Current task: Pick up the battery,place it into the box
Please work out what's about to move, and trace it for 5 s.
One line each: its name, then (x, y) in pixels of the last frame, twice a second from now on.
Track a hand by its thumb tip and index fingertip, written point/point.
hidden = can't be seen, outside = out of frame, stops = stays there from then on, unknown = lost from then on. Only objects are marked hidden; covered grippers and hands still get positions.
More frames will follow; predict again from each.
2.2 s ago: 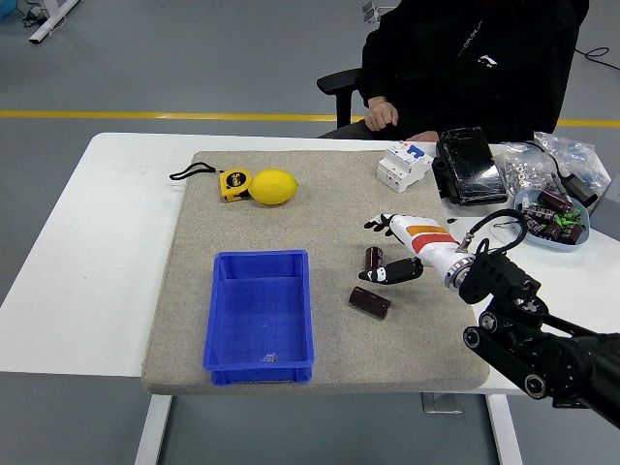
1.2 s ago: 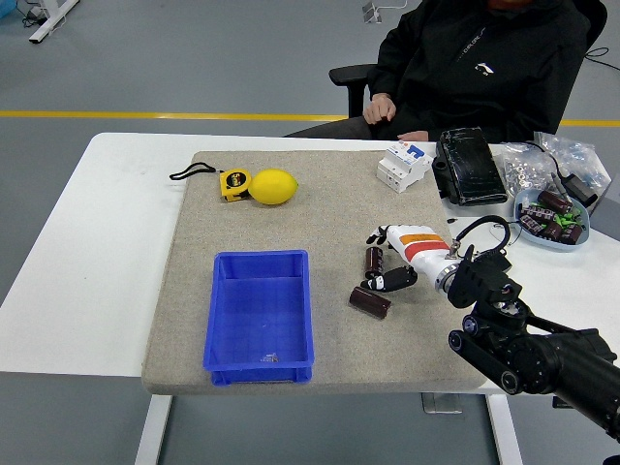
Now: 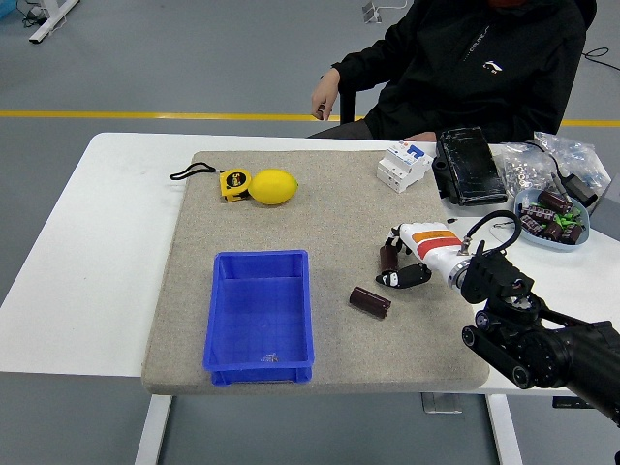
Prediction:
dark brown cylindrical battery: (388, 261) (390, 256) (359, 241) (290, 257) (250, 287) (243, 298) stops
five-fingered robot hand: (376, 279)/(387, 245) (378, 273)/(387, 239) (347, 259)/(354, 223) (281, 281)/(281, 239) (251, 299)/(234, 229) (300, 275)/(279, 199) (346, 300)/(335, 243) (356, 320)/(351, 274) (355, 320)/(358, 285) (356, 316)/(364, 289) (357, 311)/(364, 287)
human hand on the left: (326, 119)/(319, 117) (321, 115)/(315, 114) (317, 126)/(310, 124) (314, 125)/(307, 122) (319, 120)/(313, 117) stops
human hand on the right: (415, 137)/(405, 140) (420, 137)/(411, 140) (429, 137)/(422, 141) (430, 138)/(422, 141) (426, 138)/(417, 141) stops

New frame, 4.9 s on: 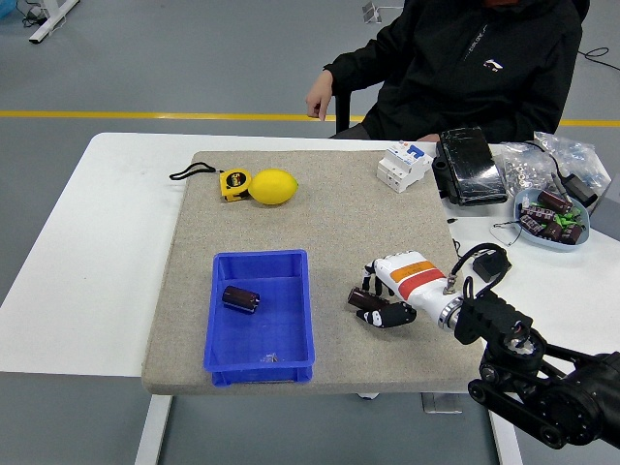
dark brown cylindrical battery: (368, 302) (370, 292) stops
five-fingered robot hand: (356, 313)/(364, 289) (358, 303)/(364, 279) (353, 290)/(360, 275) (354, 301)/(359, 281) (356, 305)/(357, 280) (362, 306)/(363, 276) (364, 308)/(364, 276) (372, 304)/(369, 272) stops

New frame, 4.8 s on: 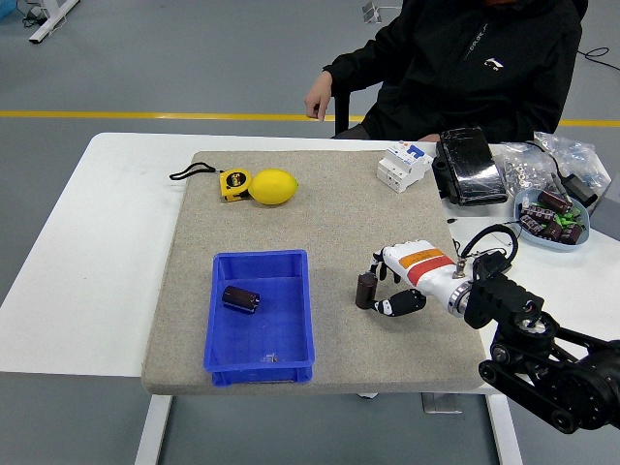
dark brown cylindrical battery: (366, 291) (366, 292) (366, 292) (366, 292) (366, 292) (366, 292) (365, 290) (361, 279) (336, 256) (282, 267) (261, 327)
five-fingered robot hand: (371, 305)/(371, 274) (369, 309)/(370, 274) (367, 309)/(366, 274) (365, 307)/(364, 274) (364, 306)/(364, 275) (365, 306)/(365, 275) (364, 304)/(365, 274) (359, 292)/(361, 262) (334, 271)/(335, 237) (285, 276)/(280, 230) (270, 291)/(260, 218)
human hand on the left: (321, 120)/(315, 118) (321, 120)/(315, 118) (346, 79)/(339, 83) outside outside outside outside outside outside outside outside

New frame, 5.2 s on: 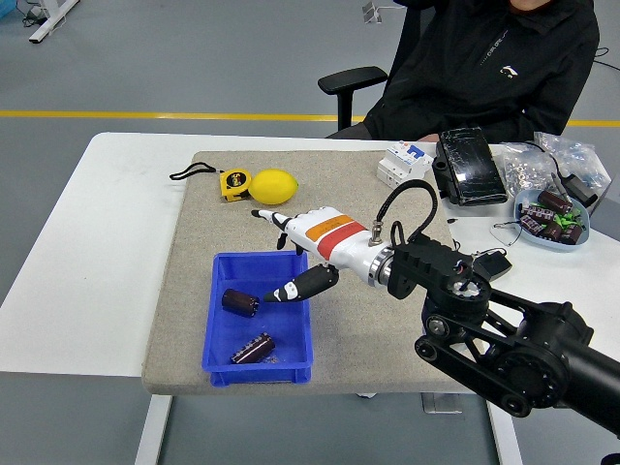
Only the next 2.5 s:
dark brown cylindrical battery: (240, 302) (240, 302) (240, 302) (241, 307) (246, 322) (258, 309)
dark brown cylindrical battery: (253, 351) (253, 351) (246, 344) (253, 351) (249, 345) (259, 332)
five-fingered robot hand: (264, 297)/(252, 213) (354, 237)/(366, 180) (405, 228)/(419, 200) (495, 206)/(466, 207) (506, 204)/(475, 205) (509, 208)/(478, 209)
human hand on the left: outside (295, 8)/(279, 3) (257, 288)/(243, 290) (259, 337)/(242, 325) (253, 358)/(237, 339) (263, 344)/(242, 322)

